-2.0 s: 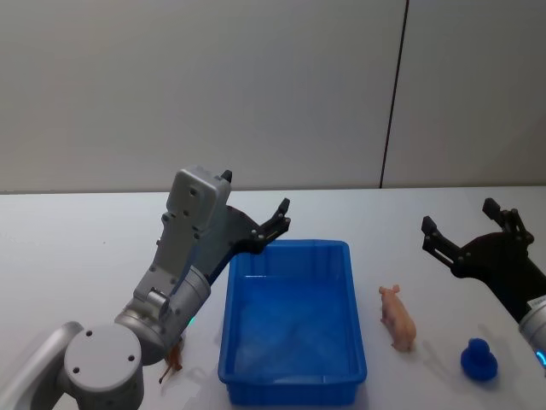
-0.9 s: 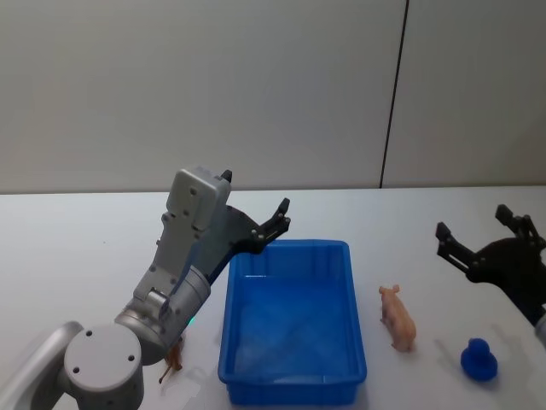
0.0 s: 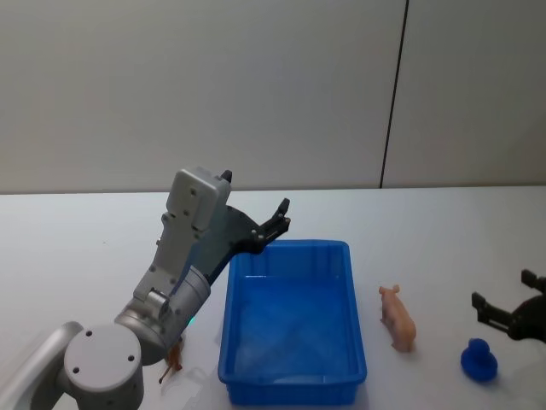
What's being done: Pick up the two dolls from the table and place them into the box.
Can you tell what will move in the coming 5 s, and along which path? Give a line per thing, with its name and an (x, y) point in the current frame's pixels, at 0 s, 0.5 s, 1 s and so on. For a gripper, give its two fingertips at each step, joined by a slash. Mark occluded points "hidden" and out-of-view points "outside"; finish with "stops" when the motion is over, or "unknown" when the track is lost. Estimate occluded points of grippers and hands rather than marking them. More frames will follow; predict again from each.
blue rubber duck: (479, 360) (479, 360) (479, 360) (480, 359) (480, 354) (468, 333) (434, 288) (372, 292) (288, 336) (250, 367) (252, 367)
robot's right gripper: (475, 302)/(522, 280) (479, 341)/(522, 316) (474, 364)/(515, 337) (470, 370)/(505, 346) (475, 369)/(494, 356) (468, 344)/(483, 334) (431, 299)/(440, 291) (369, 298)/(374, 291) (325, 313)/(341, 291) (323, 308)/(354, 269) (357, 299)/(393, 265)

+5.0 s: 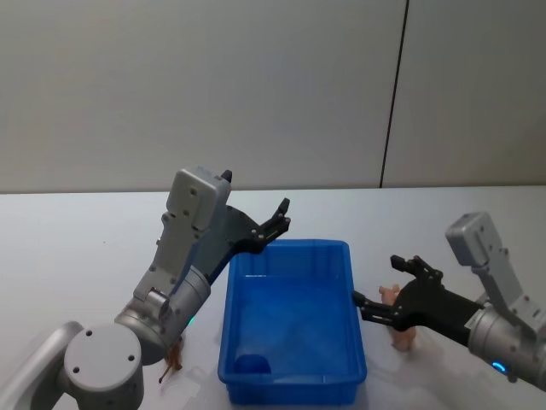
pink toy pig: (398, 319) (398, 319) (398, 319) (397, 317) (393, 309) (393, 281) (383, 236) (350, 247) (316, 313) (295, 353) (295, 354)
robot's right gripper: (357, 299)/(393, 265) (375, 317)/(412, 286) (381, 333)/(417, 303) (385, 332)/(414, 309) (393, 327)/(407, 317) (392, 298)/(407, 288) (384, 248)/(400, 238) (350, 261)/(365, 249) (326, 293)/(342, 278) (312, 302)/(345, 272) (349, 286)/(387, 255)

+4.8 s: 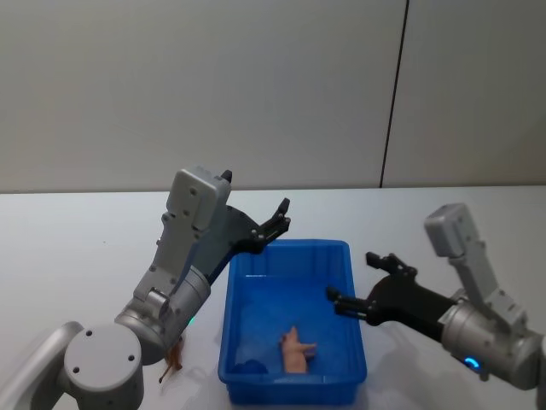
brown toy lion: (171, 331) (171, 331) (171, 331) (171, 331) (171, 331) (171, 331) (171, 331) (174, 328) (178, 305) (213, 249) (281, 302)
robot's left gripper: (229, 173)/(284, 200) (229, 173)/(284, 200) (219, 177)/(274, 204) (174, 208)/(231, 230) (148, 260)/(204, 276) (141, 302)/(196, 314) (148, 326)/(196, 337) (162, 338)/(186, 344) (166, 320)/(183, 326) (197, 261)/(215, 268) (245, 225)/(273, 238)
robot's right gripper: (330, 293)/(368, 261) (374, 274)/(414, 245) (394, 264)/(434, 237) (400, 261)/(441, 235) stops

